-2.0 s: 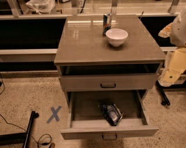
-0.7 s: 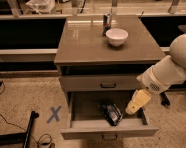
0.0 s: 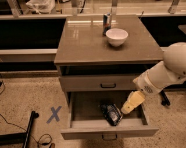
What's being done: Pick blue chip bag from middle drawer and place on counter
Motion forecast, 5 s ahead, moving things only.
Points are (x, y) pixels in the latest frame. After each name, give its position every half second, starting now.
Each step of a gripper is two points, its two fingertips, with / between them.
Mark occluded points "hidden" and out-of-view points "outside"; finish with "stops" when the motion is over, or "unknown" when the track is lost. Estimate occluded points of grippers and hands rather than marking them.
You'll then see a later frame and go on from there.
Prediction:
robot gripper with yellow fingers: (123, 112)/(133, 81) (118, 120)/(130, 93) (113, 122)/(127, 96) (112, 122)/(126, 97) (108, 127)/(121, 103) (105, 128)/(118, 107) (104, 127)/(117, 106) (104, 121)/(116, 104) (105, 119)/(116, 104) (107, 114)/(114, 106) (108, 111)/(112, 106)

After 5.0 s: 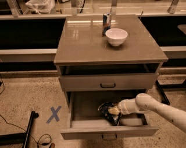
blue chip bag: (110, 113) (108, 107) (105, 101) (100, 90) (95, 79) (89, 67) (81, 53) (81, 45) (80, 42) (78, 42) (77, 45)
robot gripper with yellow fingers: (108, 111)/(112, 106) (107, 105)/(111, 100) (107, 102)/(110, 94) (101, 90)/(104, 81) (95, 78)/(98, 69) (88, 66)/(92, 57) (81, 51)/(85, 44) (79, 42)/(83, 35) (78, 39)/(82, 32) (76, 39)/(80, 30) (79, 46)/(87, 25)

